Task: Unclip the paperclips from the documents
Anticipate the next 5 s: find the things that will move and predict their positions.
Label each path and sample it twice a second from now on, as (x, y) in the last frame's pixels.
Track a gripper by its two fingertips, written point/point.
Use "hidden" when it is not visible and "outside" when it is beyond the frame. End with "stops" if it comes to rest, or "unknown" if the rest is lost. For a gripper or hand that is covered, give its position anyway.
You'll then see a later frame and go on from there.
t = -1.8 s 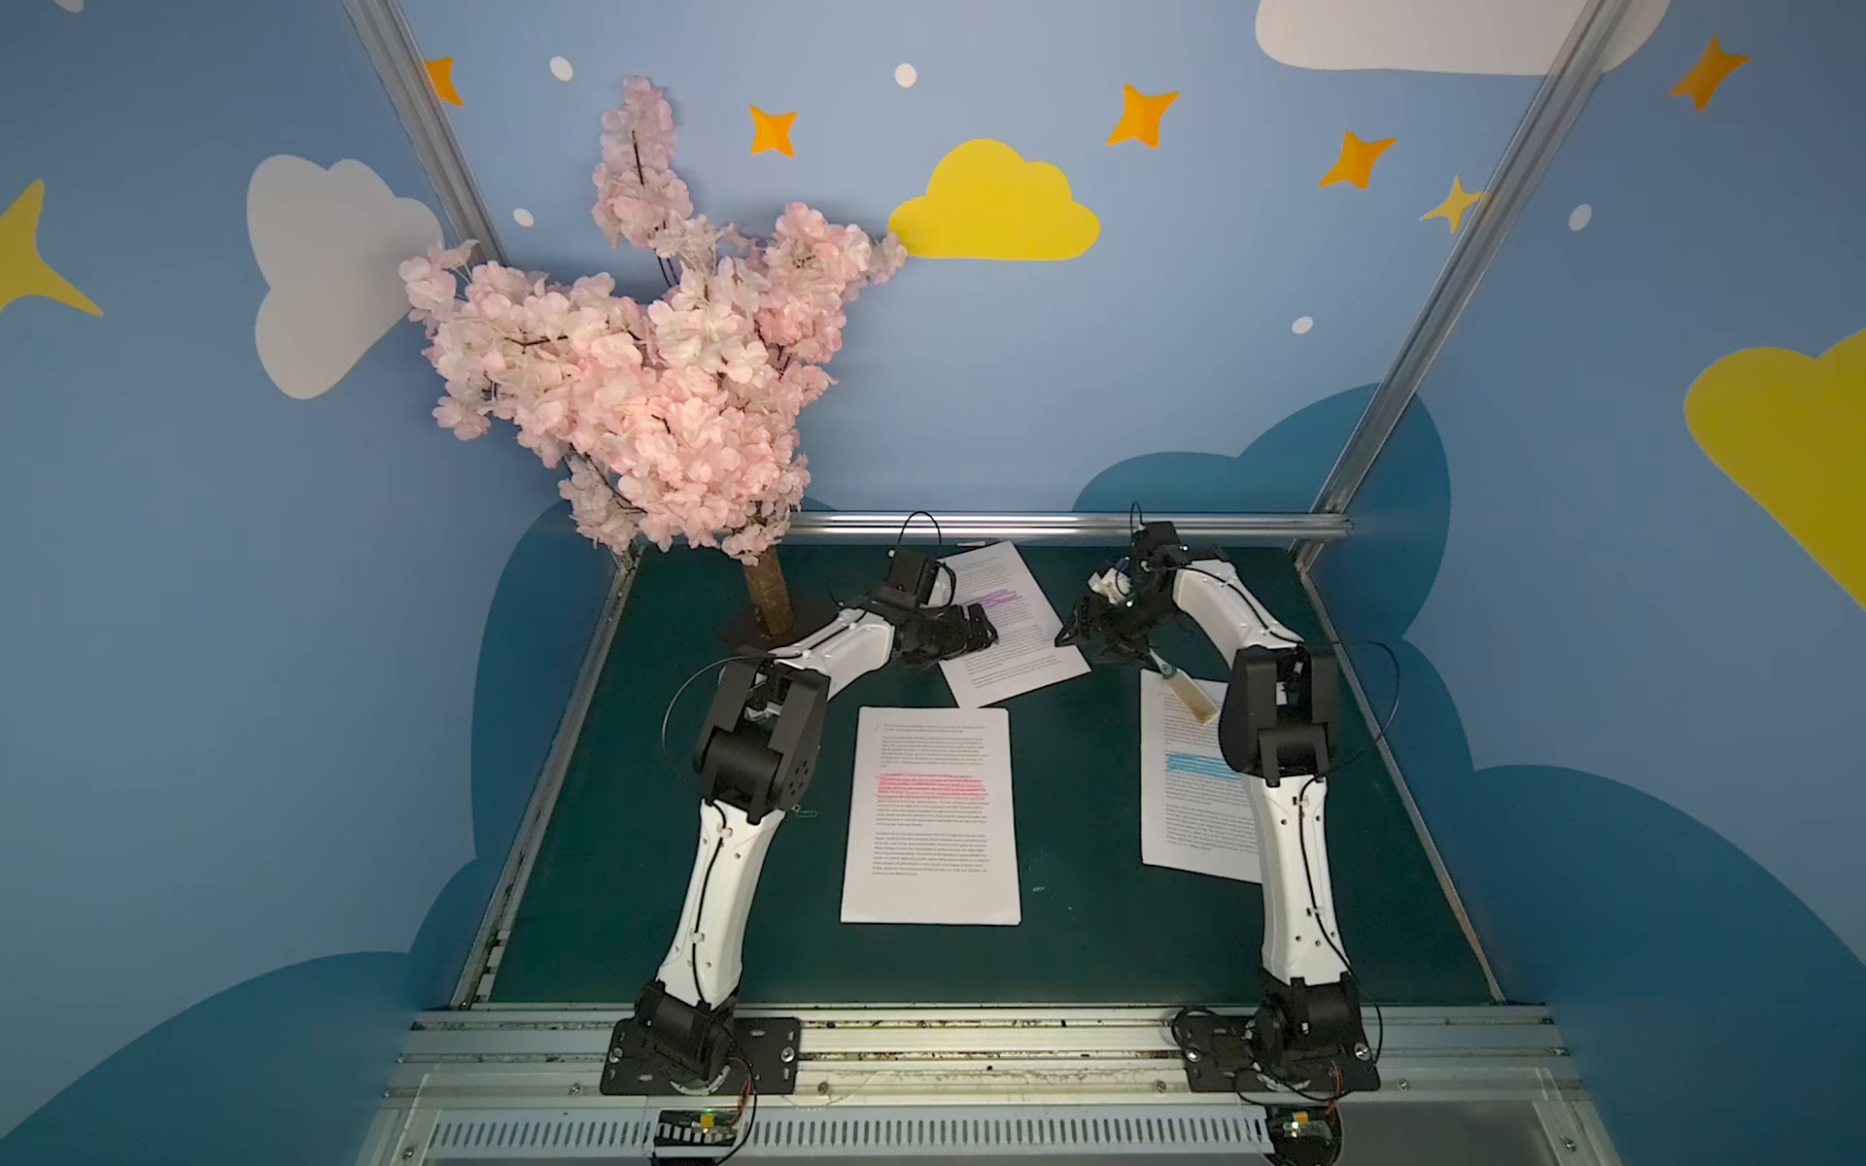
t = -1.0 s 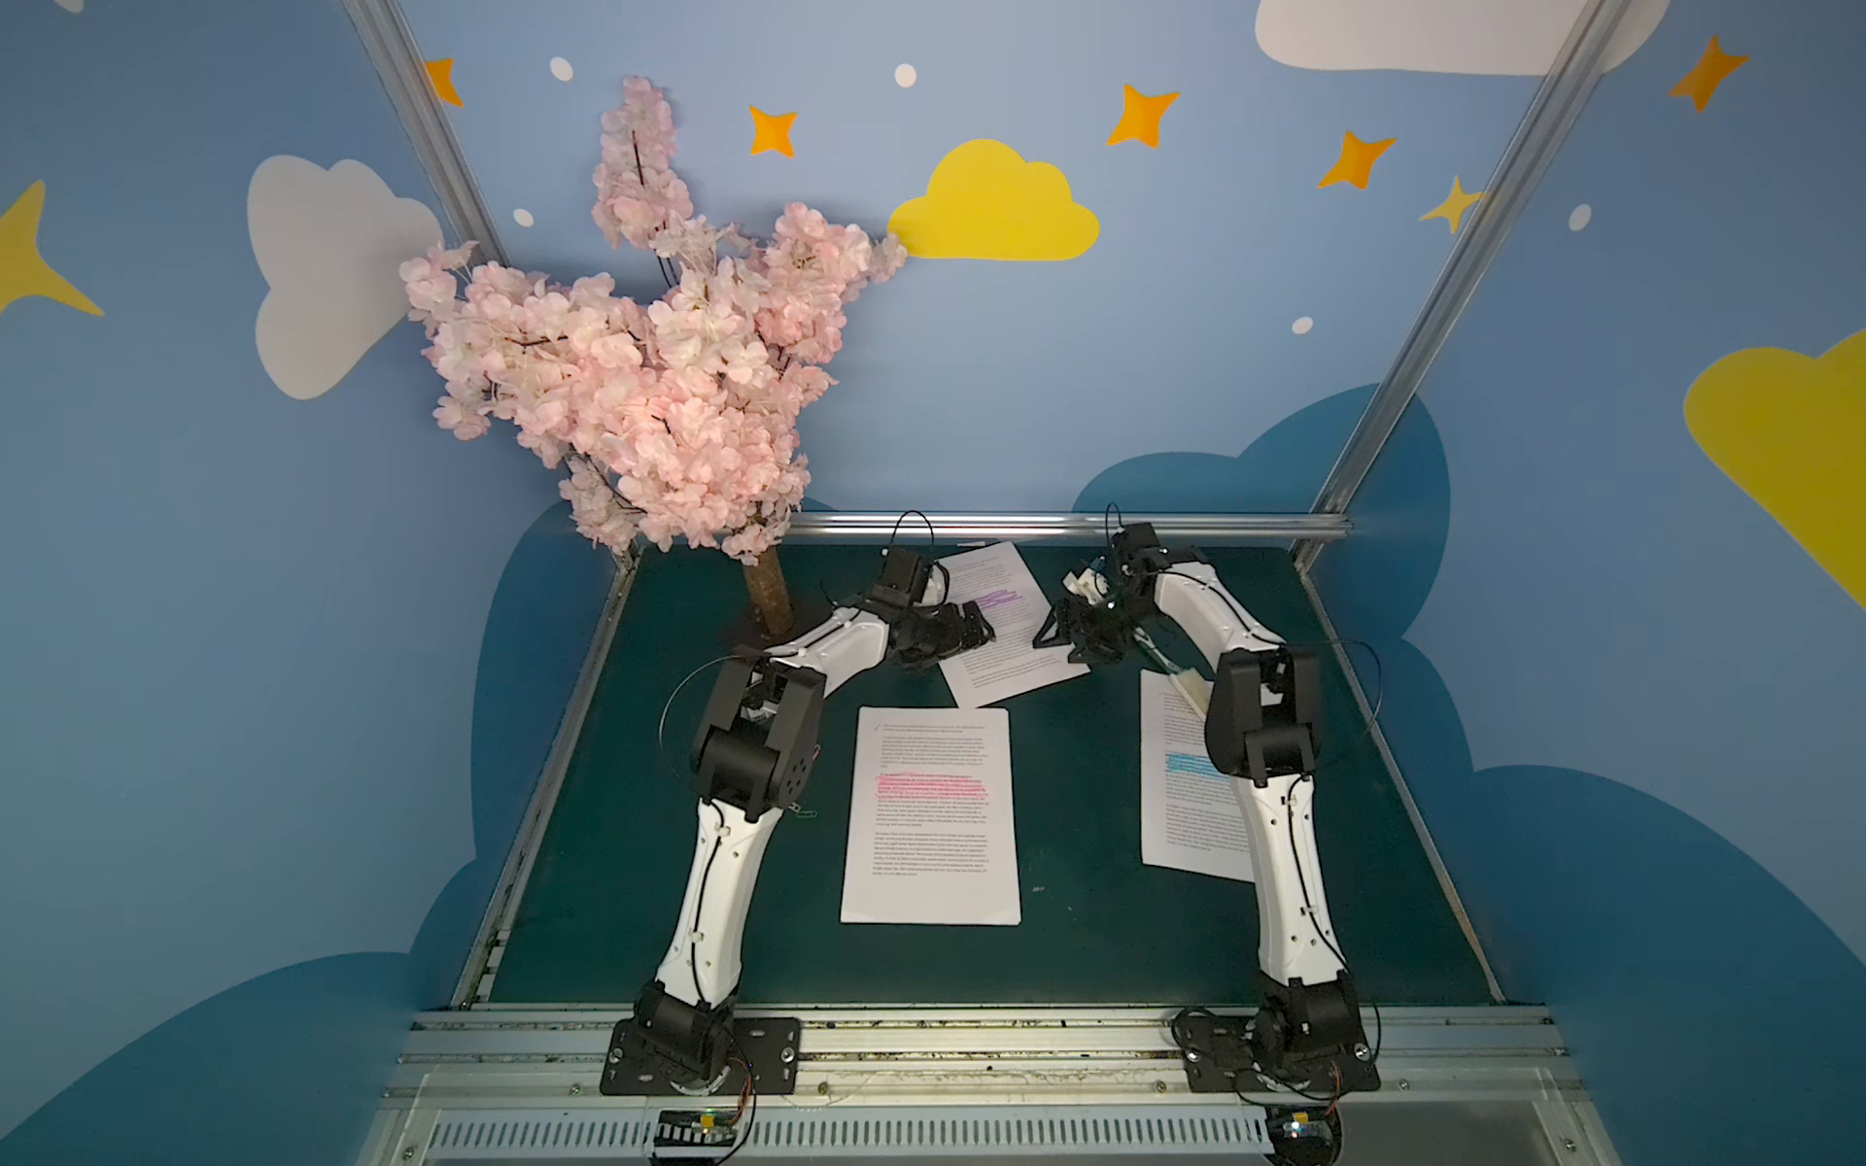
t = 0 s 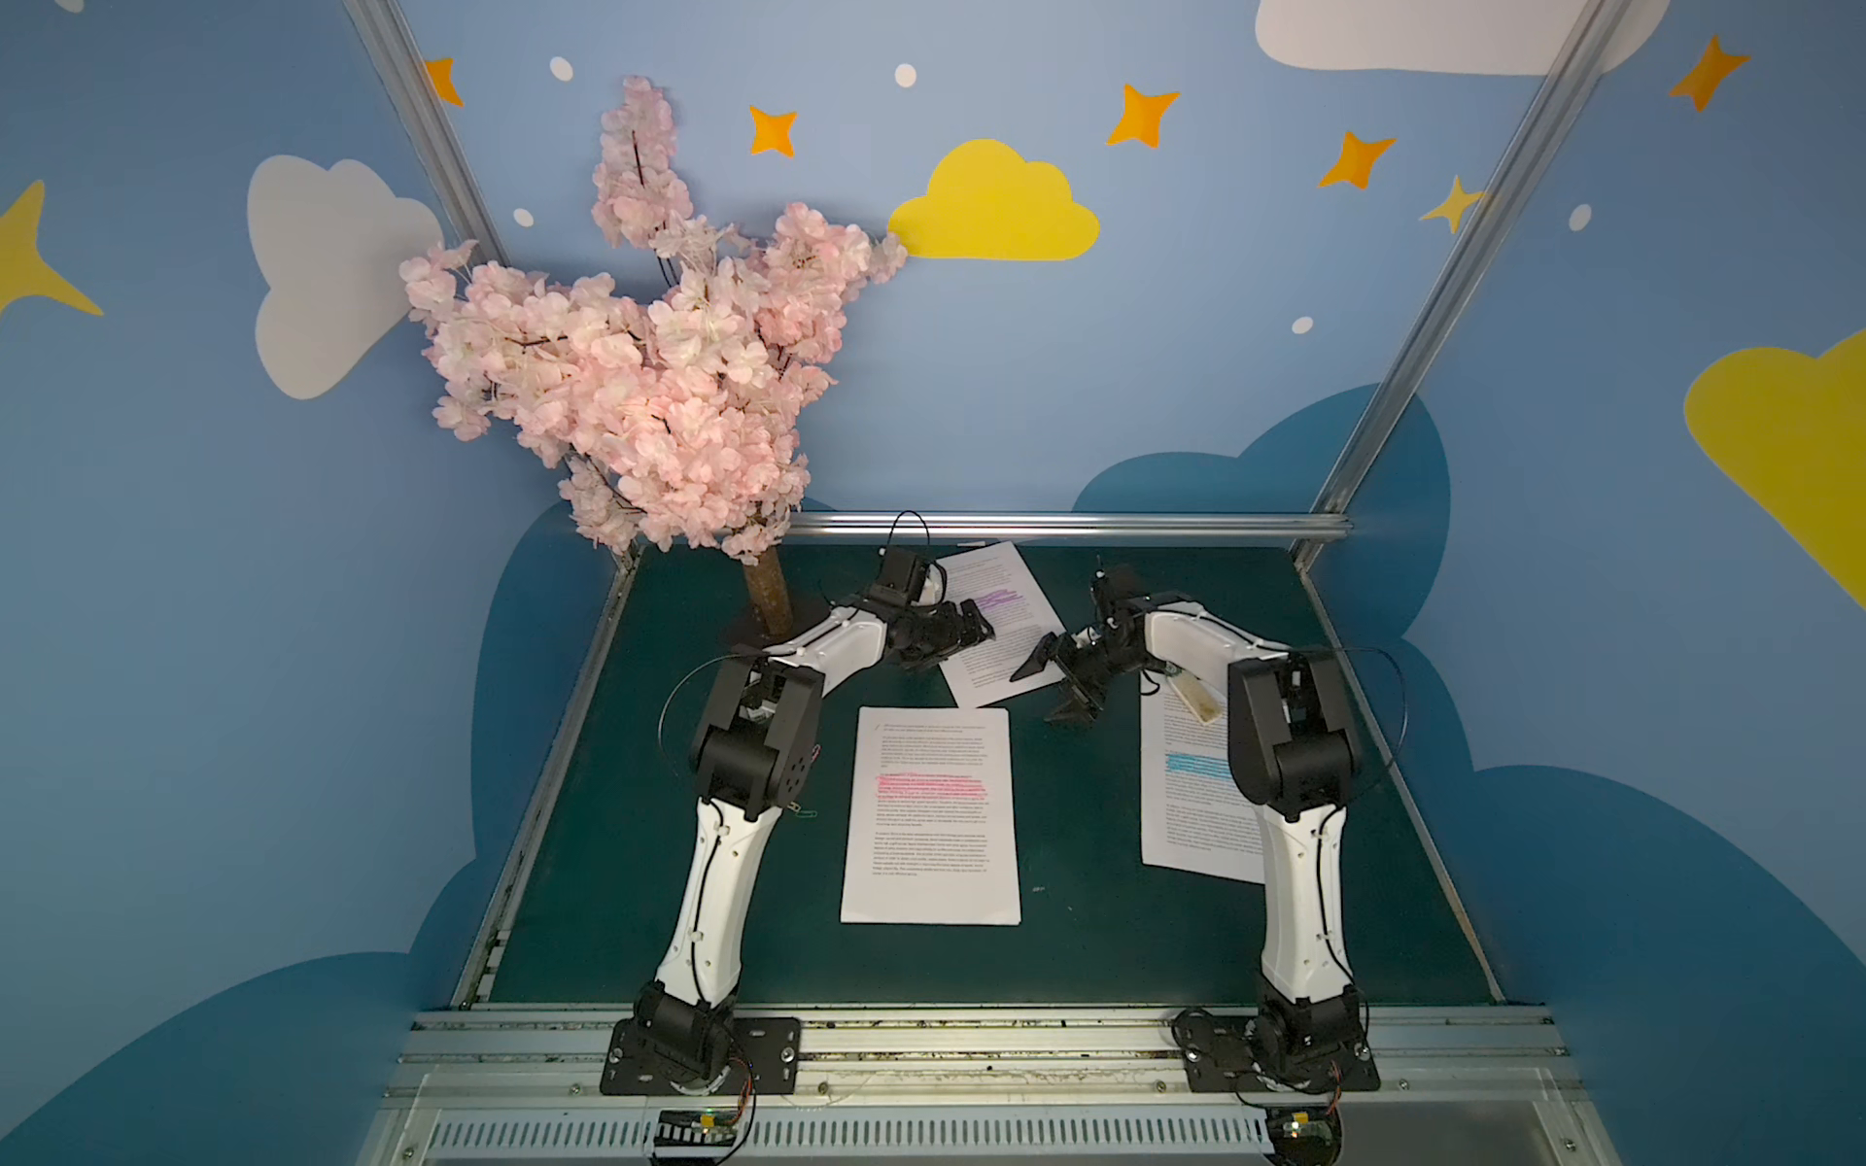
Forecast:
purple-highlighted document: (1000, 621) (971, 614) (953, 609) stops
left gripper: (994, 635)/(977, 609) (994, 639)/(977, 611) (991, 641)/(974, 612) (981, 639)/(967, 610) (963, 618)/(955, 589) (948, 595)/(942, 566) (950, 603)/(940, 574) (956, 609)/(945, 580) stops
right gripper: (1009, 679)/(1047, 717) (1002, 639)/(1030, 679) (988, 616)/(1012, 656) (982, 630)/(1012, 669) (991, 647)/(1026, 688) (980, 644)/(1013, 683) (968, 638)/(1000, 675) stops

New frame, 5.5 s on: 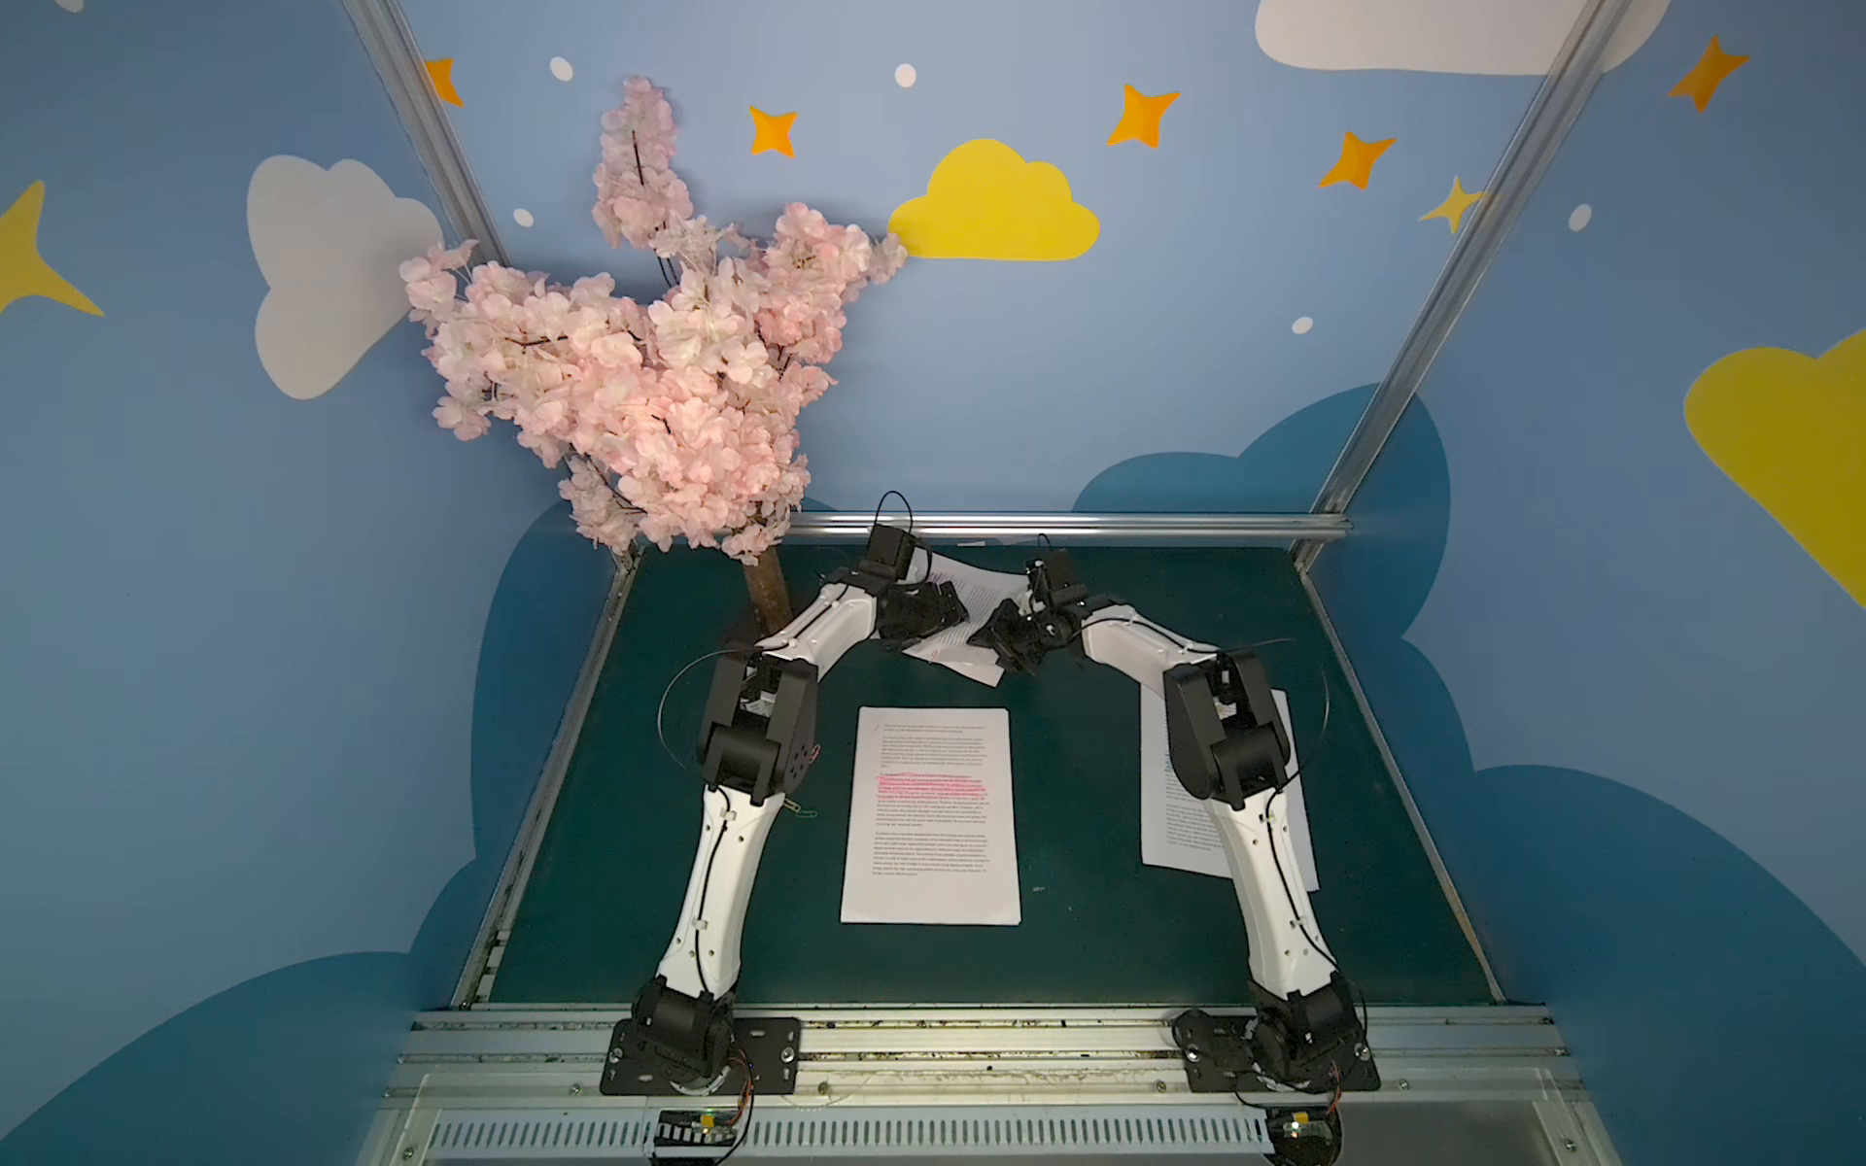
purple-highlighted document: (951, 615) (955, 617) (956, 614) (952, 609) (953, 621) (963, 628) (974, 636) (986, 648) (975, 689) (947, 762) (977, 820)
left gripper: (968, 618)/(951, 589) (958, 622)/(943, 592) (944, 635)/(929, 606) (935, 640)/(923, 621) (924, 624)/(918, 618) (921, 629)/(915, 623) (925, 633)/(920, 626) (950, 626)/(946, 617) (972, 637)/(972, 627) (953, 678)/(960, 661) (939, 728)/(956, 707)
right gripper: (968, 641)/(997, 665) (981, 646)/(996, 659) (985, 636)/(996, 647) (982, 626)/(991, 635) (977, 638)/(985, 647) (979, 640)/(987, 651) (996, 652)/(1011, 673) (1038, 679)/(1060, 715) (1061, 675)/(1076, 708) (1051, 658)/(1060, 686) (1024, 739)/(1052, 768)

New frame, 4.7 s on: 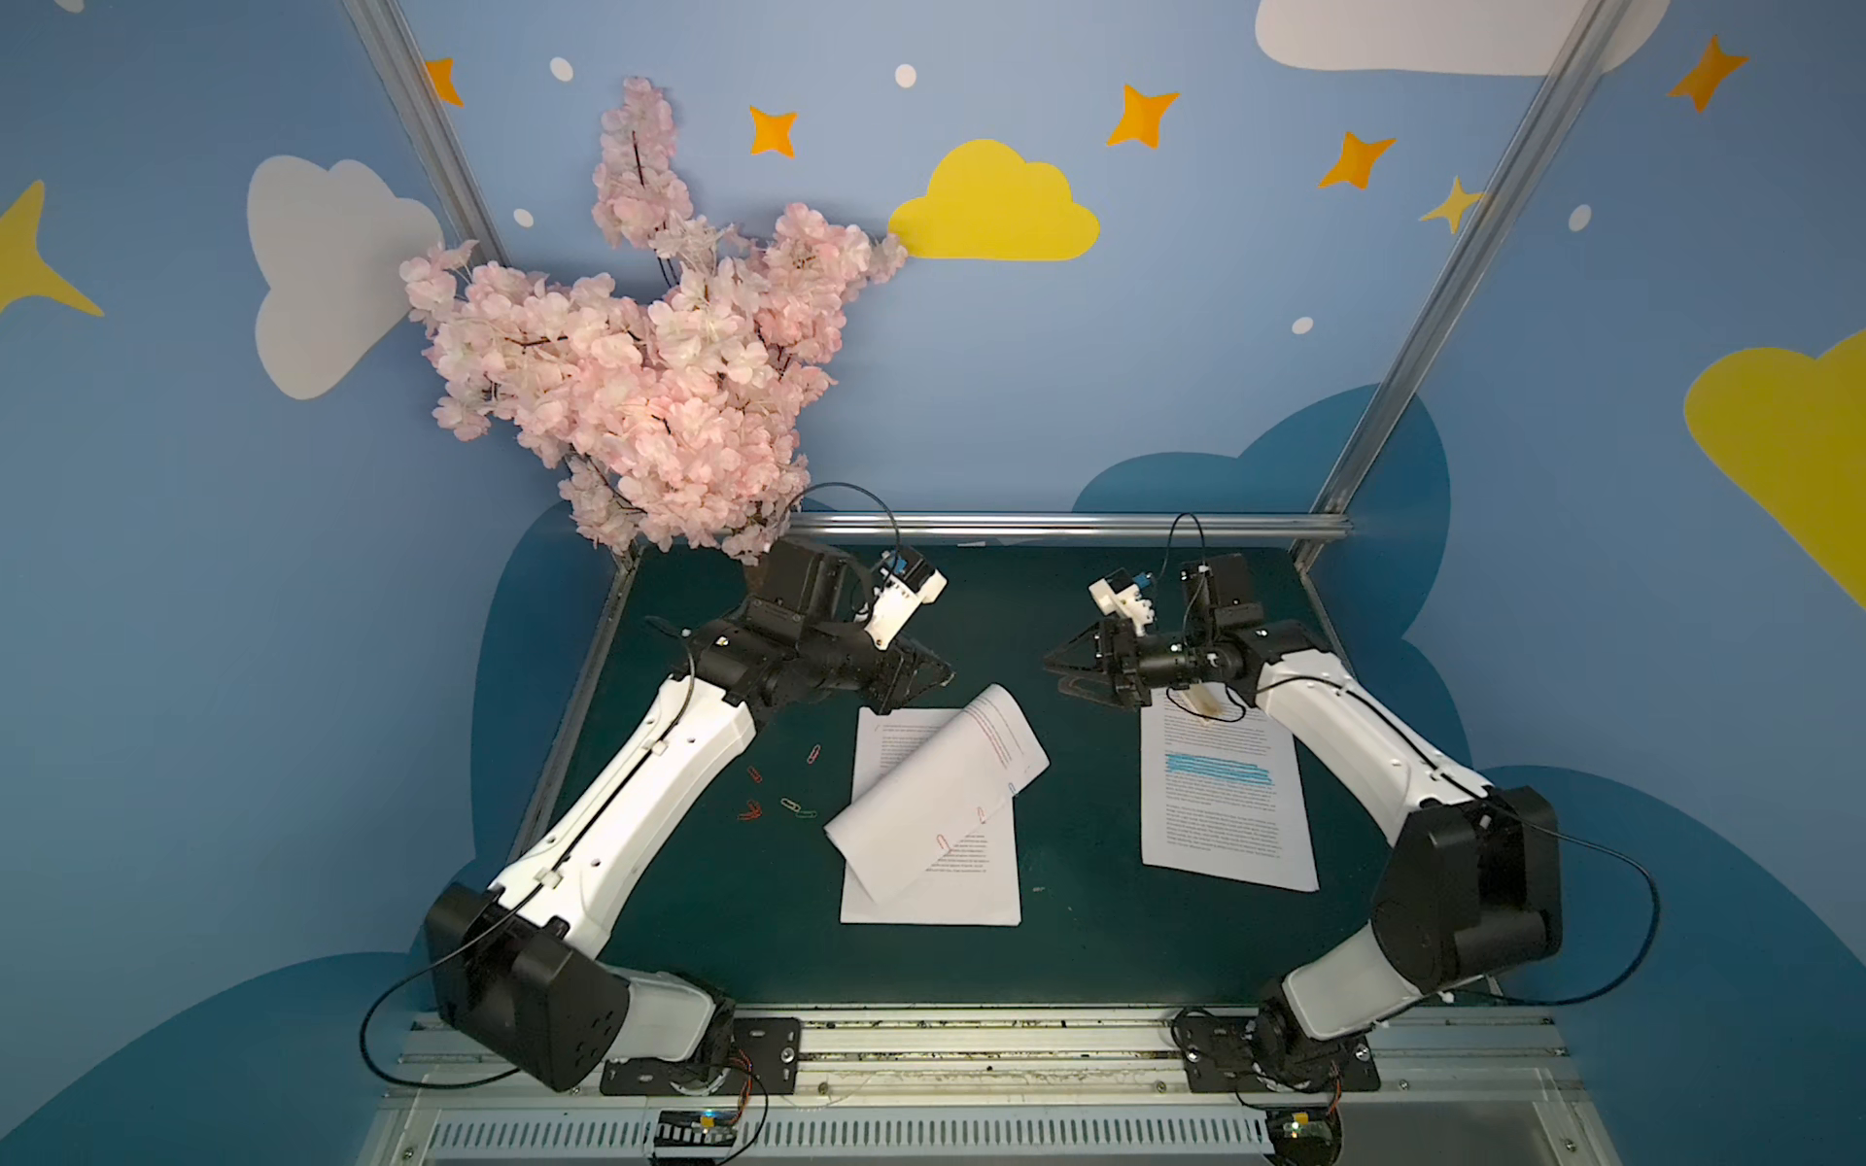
purple-highlighted document: (939, 790) (1003, 840) (1038, 877) (1038, 877) (1038, 877) (1038, 877) (1033, 875) (1023, 828) (1016, 810) (1003, 798) (986, 784)
left gripper: (939, 691)/(951, 670) (939, 752)/(959, 732) (975, 773)/(992, 754) (1015, 793)/(1026, 771) (1024, 799)/(1027, 773) (1033, 791)/(1022, 760) (1040, 790)/(1023, 756) (1039, 788)/(1021, 755) (1032, 789)/(1016, 757) (995, 769)/(983, 743) (943, 738)/(937, 721)
right gripper: (1047, 662)/(1055, 688) (1009, 790)/(1050, 822) (1033, 835)/(1081, 866) (1098, 883)/(1156, 921) (1080, 913)/(1139, 958) (1062, 915)/(1120, 961) (1047, 918)/(1105, 960) (1002, 855)/(1044, 884) (1002, 831)/(1023, 847) (1010, 810)/(1022, 821) (1016, 784)/(1023, 793)

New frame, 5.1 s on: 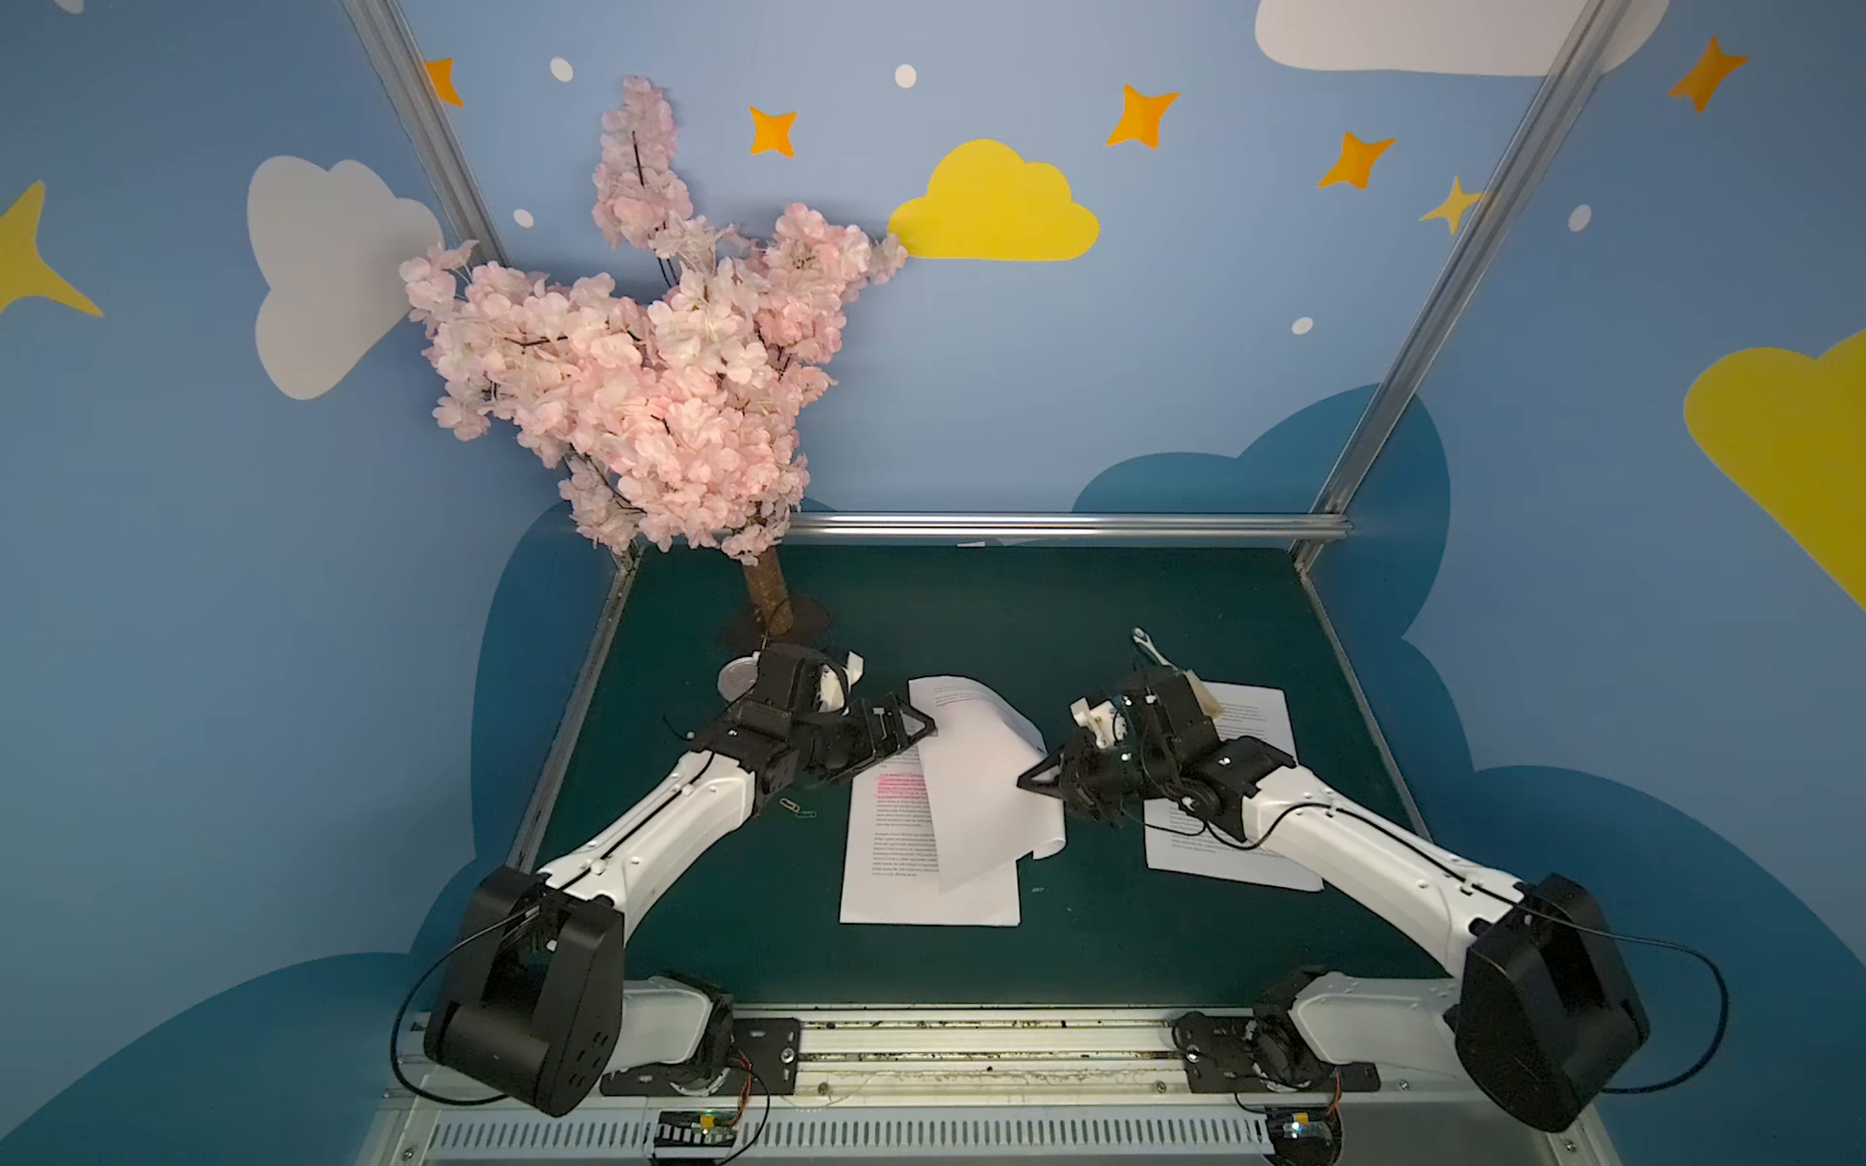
purple-highlighted document: (983, 781) (975, 769) (971, 767) (960, 733) (953, 733) (956, 774) (954, 770) (959, 770) (985, 761) (999, 729) (925, 718)
left gripper: (933, 732)/(927, 717) (943, 724)/(937, 715) (933, 723)/(930, 714) (951, 712)/(949, 702) (969, 720)/(969, 707) (977, 758)/(983, 743) (991, 771)/(997, 755) (995, 773)/(1002, 756) (979, 753)/(986, 735) (903, 657)/(907, 636) (896, 639)/(903, 603)
right gripper: (1018, 778)/(1023, 787) (1010, 764)/(1016, 775) (1009, 765)/(1015, 775) (1050, 765)/(1075, 792) (1078, 735)/(1121, 782) (1042, 672)/(1080, 727) (1021, 662)/(1047, 715) (1021, 684)/(1033, 716) (1019, 691)/(1025, 700) (987, 655)/(992, 664) (925, 634)/(929, 643)

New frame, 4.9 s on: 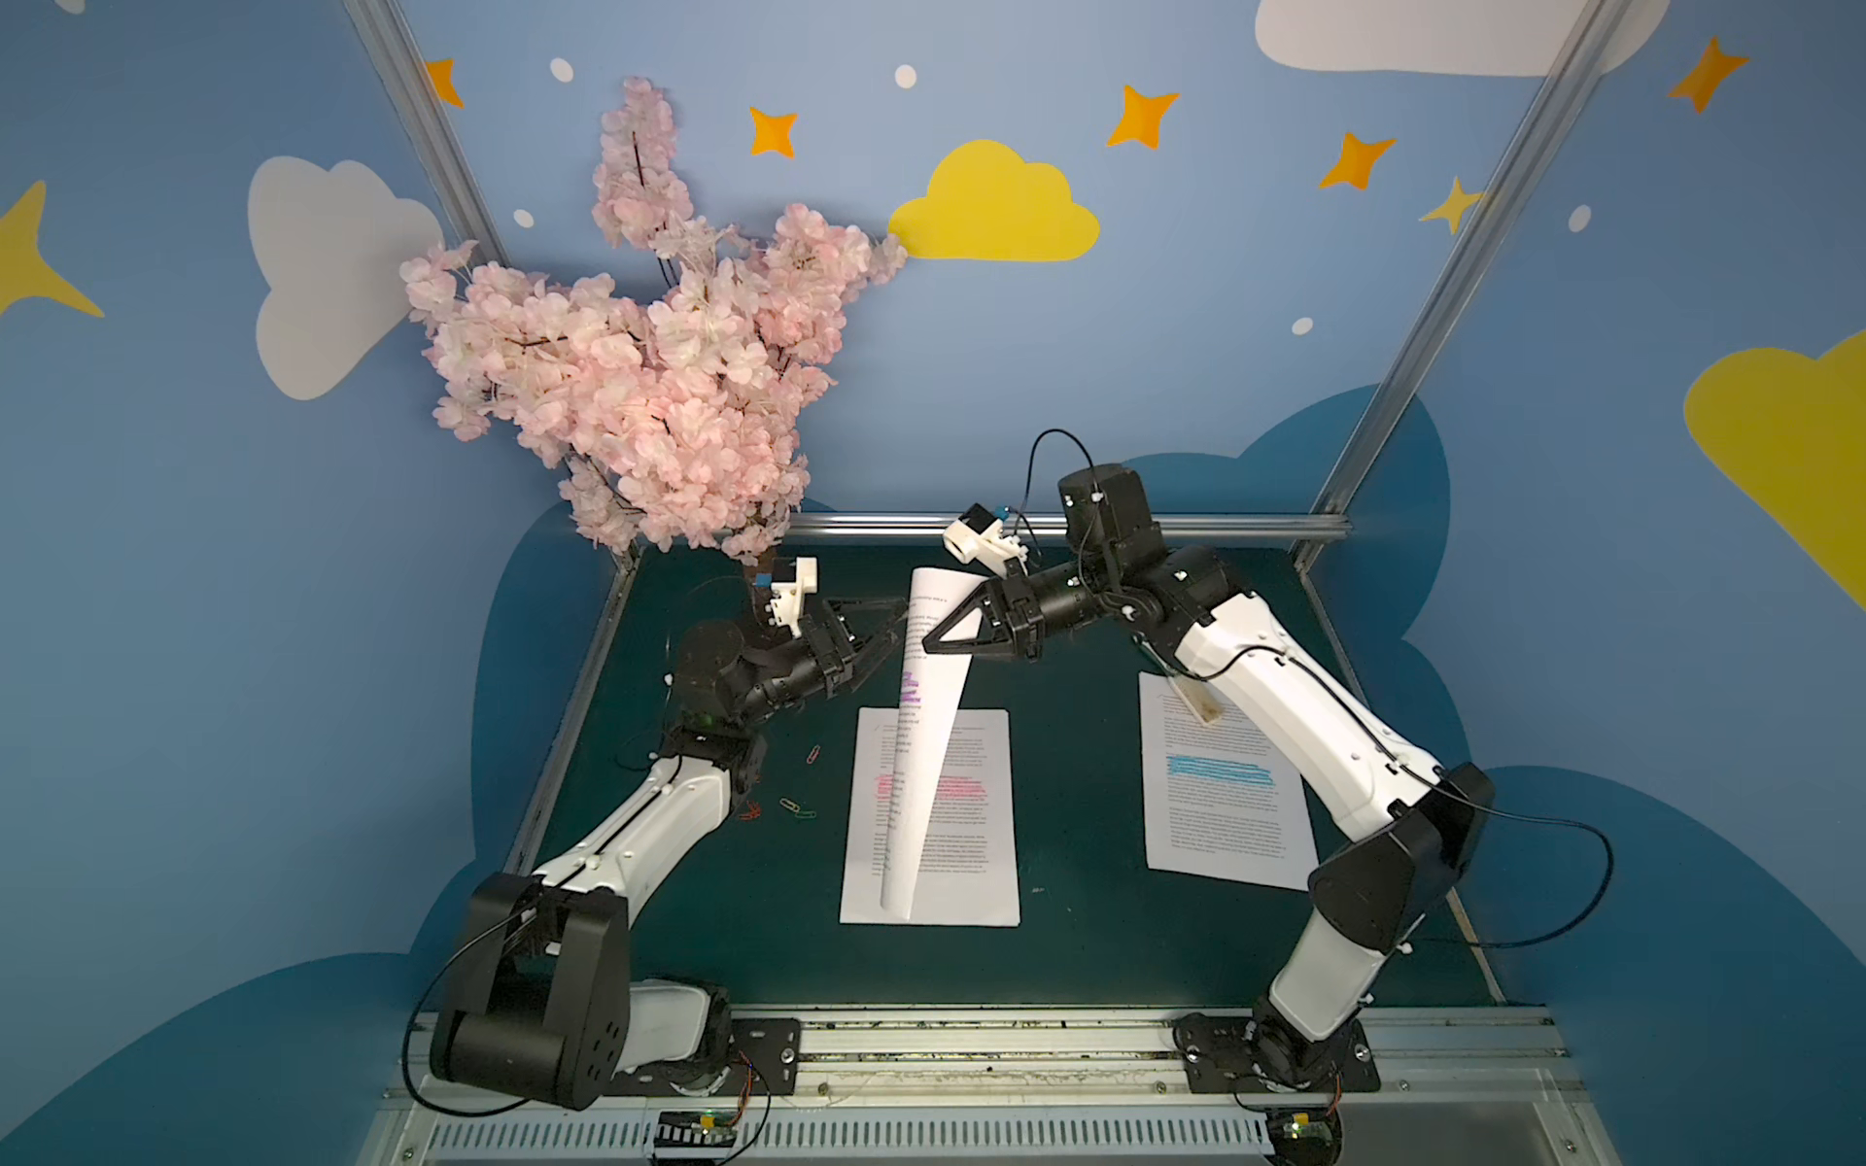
purple-highlighted document: (924, 729) (930, 676) (939, 680) (949, 681) (953, 679) (962, 663) (972, 654) (981, 672) (995, 676) (1005, 682) (1010, 688)
blue paperclip: hidden hidden hidden (895, 577) (892, 574) (880, 570) (879, 571) (881, 595) (893, 608) stops
right gripper: (924, 641)/(927, 650) (930, 603)/(936, 615) (951, 607)/(956, 618) (994, 619)/(998, 629) (1009, 630)/(1015, 638) (1007, 621)/(1010, 630) (1006, 616)/(1009, 625) (1011, 631)/(1013, 640) (1024, 635)/(1027, 644) (1030, 643)/(1035, 652) (1032, 652)/(1038, 660)

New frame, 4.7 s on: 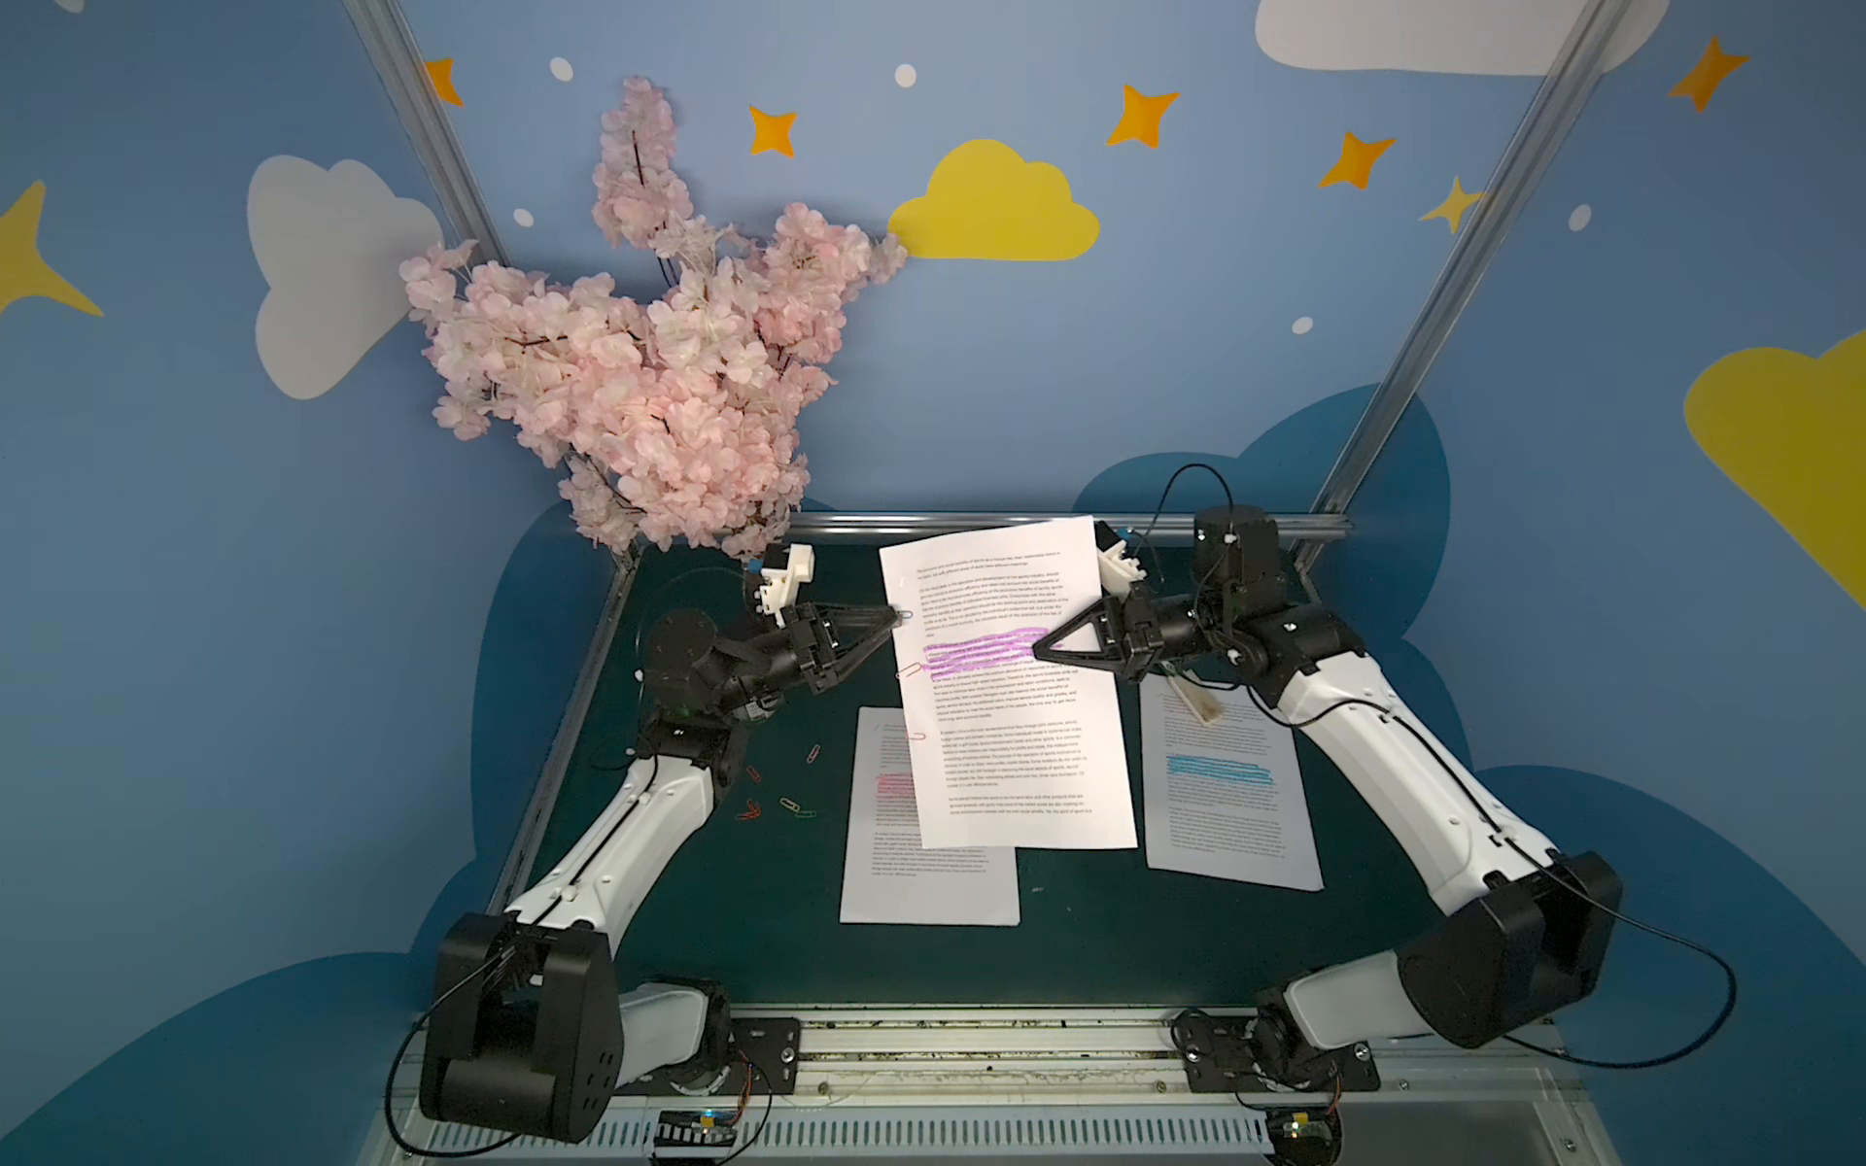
purple-highlighted document: (1009, 685) (1011, 690) (1009, 700) (1016, 705) (1059, 694) (1056, 708) (1039, 730) (1019, 744) (970, 728) (955, 710) (949, 694)
blue paperclip: (901, 615) (903, 620) (906, 625) (907, 631) (895, 640) hidden hidden (799, 784) stops
left gripper: (898, 618)/(895, 612) (900, 620)/(898, 615) (901, 623)/(898, 617) (901, 628)/(898, 623) (892, 637)/(889, 631) (857, 700)/(857, 685) (816, 777)/(821, 751) (817, 751)/(816, 719) (859, 691)/(865, 671) (872, 669)/(878, 655) (877, 656)/(878, 646)
right gripper: (1032, 647)/(1038, 656) (1032, 654)/(1038, 663) (1032, 663)/(1038, 672) (1041, 660)/(1047, 669) (1060, 652)/(1064, 661) (1054, 669)/(1058, 677) (1041, 692)/(1046, 701) (1022, 706)/(1027, 715) (973, 690)/(977, 698) (966, 669)/(969, 679) (970, 648)/(973, 660)

